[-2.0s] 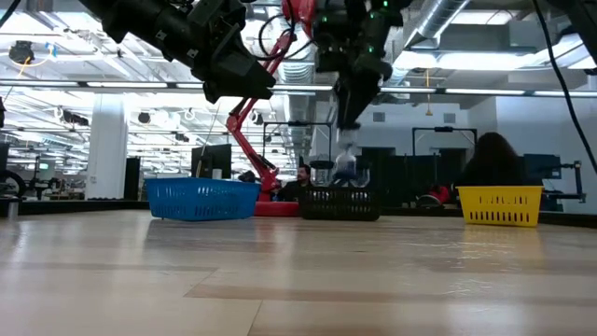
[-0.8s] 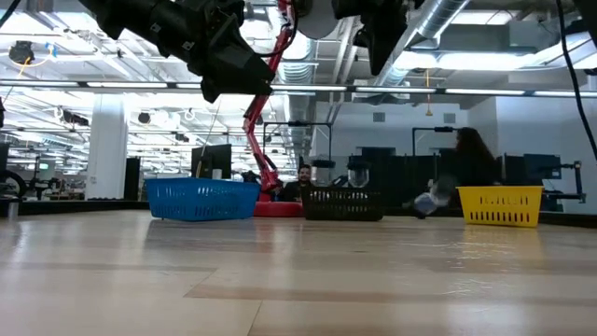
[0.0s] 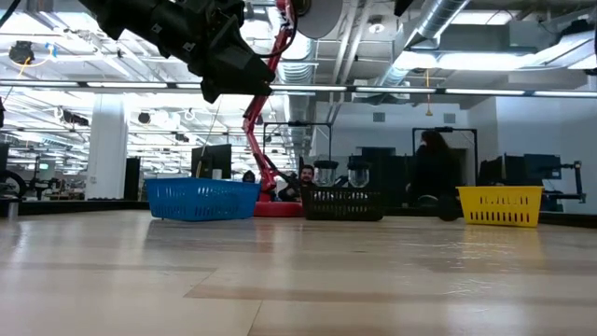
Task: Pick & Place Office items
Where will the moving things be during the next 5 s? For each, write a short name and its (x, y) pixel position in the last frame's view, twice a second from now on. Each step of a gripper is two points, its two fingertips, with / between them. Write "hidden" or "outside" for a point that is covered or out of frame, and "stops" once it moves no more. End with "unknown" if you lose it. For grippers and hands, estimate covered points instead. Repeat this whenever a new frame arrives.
yellow plastic basket: (500, 205) (500, 205) (500, 205) (500, 205) (500, 205) (501, 205) (516, 206) (538, 206) stops
robot's right gripper: (398, 17)/(398, 17) (411, 36)/(410, 36) (443, 122)/(443, 122) (431, 156)/(431, 156) (439, 172)/(432, 171) (453, 195)/(429, 192) (475, 187)/(452, 185) (485, 181)/(460, 180) (450, 164)/(433, 165) (452, 188)/(435, 180) (466, 203)/(441, 196)

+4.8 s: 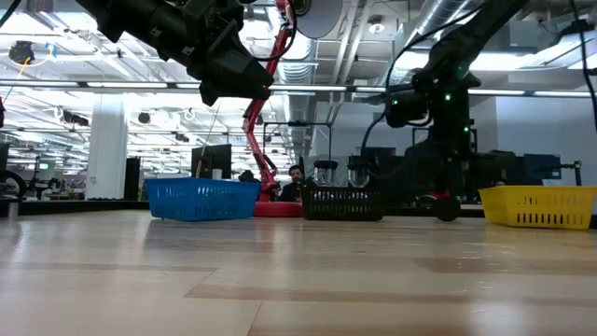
clear jar with black lid: (447, 207) (444, 207) (443, 207) (445, 207) (443, 207) (443, 207) (438, 207) (437, 207) (443, 206) (451, 194) (419, 166)
robot's right gripper: (470, 200)/(445, 194) (460, 207)/(434, 200) (460, 209)/(432, 204) (453, 215)/(425, 210) (455, 216)/(427, 210) (452, 215)/(426, 209) (450, 214)/(424, 208) (450, 224)/(424, 219) (436, 219)/(420, 214) (439, 215)/(425, 210) (425, 153)/(416, 147)

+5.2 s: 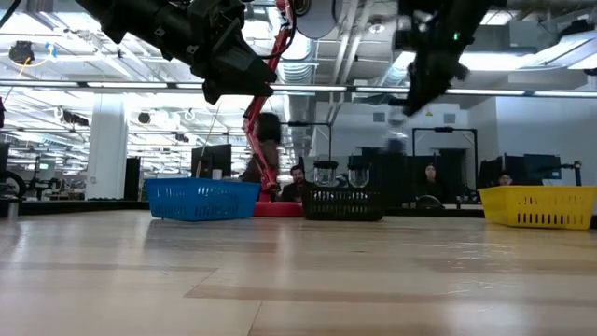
clear jar with black lid: (396, 153) (352, 178) (347, 180) (350, 186) (349, 191) (349, 196) (347, 200) stops
clear jar with black lid: (326, 178) (316, 174) (319, 178) (318, 178) (318, 178) (318, 178) (317, 177) stops
robot's left gripper: (273, 92)/(276, 80) (274, 91)/(277, 79) (274, 90)/(277, 78) (275, 88)/(278, 76) (276, 86)/(278, 73) (277, 85)/(280, 71) stops
robot's right gripper: (410, 119)/(406, 117) (364, 119)/(364, 119) (366, 118)/(366, 118) (365, 153)/(365, 153) (387, 162)/(387, 162) (390, 179)/(390, 179) (373, 173)/(373, 173) (355, 151)/(355, 151) (352, 162)/(352, 162) (366, 178)/(364, 175) (371, 202)/(369, 196)

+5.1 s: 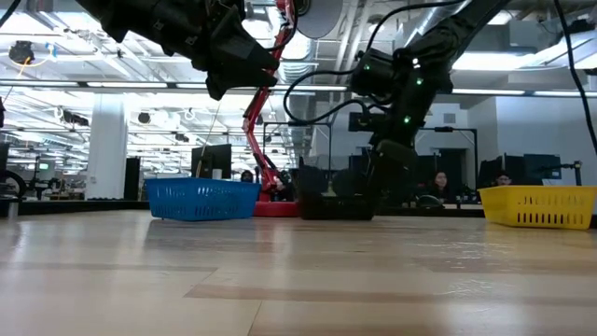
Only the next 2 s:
robot's left gripper: (277, 83)/(278, 68) (276, 79)/(276, 64) (225, 40)/(222, 25) (182, 50)/(178, 37) (171, 61)/(166, 50)
robot's right gripper: (369, 199)/(367, 193) (363, 139)/(363, 139) (384, 103)/(383, 103) (414, 69)/(414, 70) (438, 93)/(438, 93)

